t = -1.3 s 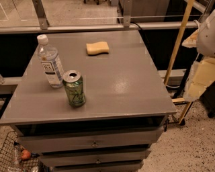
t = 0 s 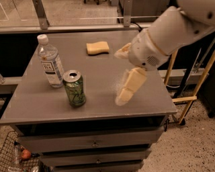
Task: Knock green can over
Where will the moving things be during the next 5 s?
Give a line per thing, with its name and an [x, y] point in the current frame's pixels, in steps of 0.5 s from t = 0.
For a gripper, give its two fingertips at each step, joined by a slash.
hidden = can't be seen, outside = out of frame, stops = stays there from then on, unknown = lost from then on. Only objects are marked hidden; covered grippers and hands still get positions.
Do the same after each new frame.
green can: [74, 89] [74, 89] [74, 89] [74, 89] [74, 89] [74, 89] [74, 89] [75, 87] [78, 83] [80, 72] [80, 70]
robot gripper: [118, 104]/[115, 55] [116, 106]/[113, 58] [107, 108]/[105, 62] [95, 110]/[96, 66] [86, 112]/[91, 68] [79, 111]/[84, 68] [72, 106]/[78, 71] [72, 99]/[76, 76] [74, 93]/[78, 74] [79, 82]/[81, 65] [82, 81]/[81, 65]

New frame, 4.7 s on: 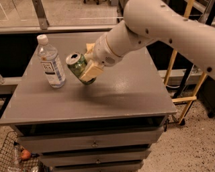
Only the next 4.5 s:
green can: [81, 68] [79, 74] [78, 79] [81, 80] [88, 81] [93, 81] [93, 81] [94, 82] [96, 85] [95, 84]
robot gripper: [80, 79]/[82, 62] [81, 85]/[81, 69] [82, 90]/[82, 74] [87, 91]/[86, 74] [95, 89]/[92, 74] [100, 89]/[96, 74] [100, 89]/[96, 74] [102, 91]/[97, 73] [105, 96]/[96, 70] [113, 89]/[105, 59]

